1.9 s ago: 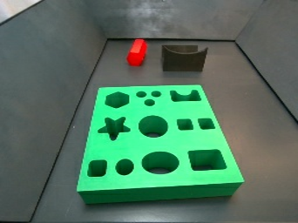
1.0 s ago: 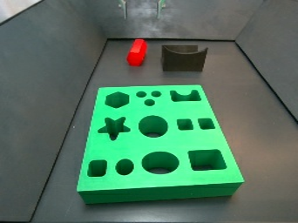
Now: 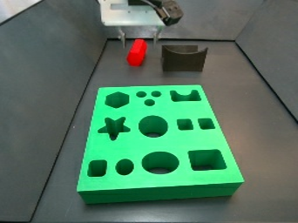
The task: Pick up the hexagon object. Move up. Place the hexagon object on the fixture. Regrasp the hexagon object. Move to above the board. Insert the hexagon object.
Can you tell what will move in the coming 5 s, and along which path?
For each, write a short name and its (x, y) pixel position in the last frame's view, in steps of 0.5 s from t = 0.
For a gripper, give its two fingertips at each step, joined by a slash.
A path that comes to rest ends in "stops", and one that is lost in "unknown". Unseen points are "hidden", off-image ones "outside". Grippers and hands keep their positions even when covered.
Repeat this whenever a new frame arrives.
red hexagonal peg: (137, 53) (137, 53) (137, 53) (137, 53) (137, 51) (137, 41) (137, 25) (135, 5) (141, 0) (155, 3) (169, 7)
gripper: (154, 47)/(128, 48) (152, 58)/(127, 58) (143, 62)/(132, 62) (142, 62)/(131, 62) (143, 62)/(132, 62) (144, 50)/(132, 50) (144, 37)/(132, 37) (144, 15)/(130, 15) (148, 6)/(135, 7) (164, 12)/(151, 13) (177, 16)/(164, 17)

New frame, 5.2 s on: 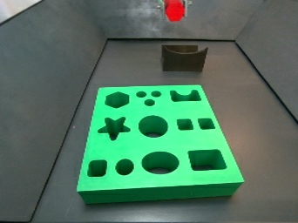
red hexagonal peg: (174, 8) (190, 1) (188, 0) (186, 5) (185, 24) (184, 46) stops
gripper: (182, 17)/(169, 19) (198, 7)/(184, 9) (197, 6)/(183, 7) (198, 7)/(183, 8) (194, 31)/(181, 31) (193, 52)/(180, 51) (193, 52)/(180, 51) (204, 42)/(175, 42) (209, 19)/(178, 18) (215, 1)/outside (214, 2)/outside

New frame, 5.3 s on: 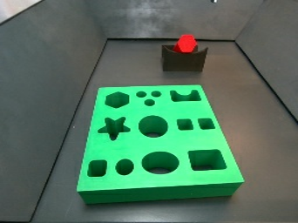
red hexagonal peg: (184, 48) (184, 48) (184, 48) (184, 48) (184, 48) (184, 48) (184, 48) (184, 48) (184, 42) (186, 25) (189, 5)
gripper: (212, 2)/outside (211, 1)/outside outside outside outside (199, 22)/(170, 20) (196, 41)/(169, 41) (196, 50)/(170, 50) (189, 50)/(177, 50) (192, 29)/(180, 28) (197, 7)/(184, 6)

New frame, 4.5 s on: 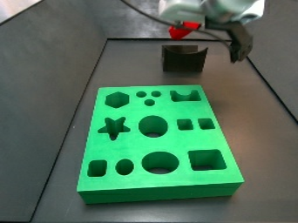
red hexagonal peg: (186, 25) (189, 5) hidden hidden hidden hidden (148, 0) (147, 1) (147, 6) (147, 16) (147, 26)
gripper: (192, 29)/(180, 28) (197, 7)/(184, 6) outside outside outside outside outside outside outside (163, 18)/(140, 12) (162, 28)/(140, 23)

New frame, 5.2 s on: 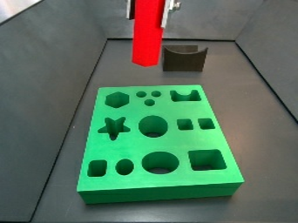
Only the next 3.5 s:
red hexagonal peg: (148, 30) (138, 35) (130, 49) (124, 61) (117, 73) (111, 79) (107, 84) (106, 92)
green board with shaped holes: (156, 142) (156, 142) (156, 142) (156, 142) (156, 142) (154, 141) (151, 142) (149, 143)
gripper: (161, 26)/(140, 21) (150, 33)/(130, 28) (142, 45)/(122, 42) (131, 61)/(113, 58) (128, 71)/(110, 68) (121, 76)/(103, 73) (118, 81)/(100, 78) (116, 90)/(97, 88)

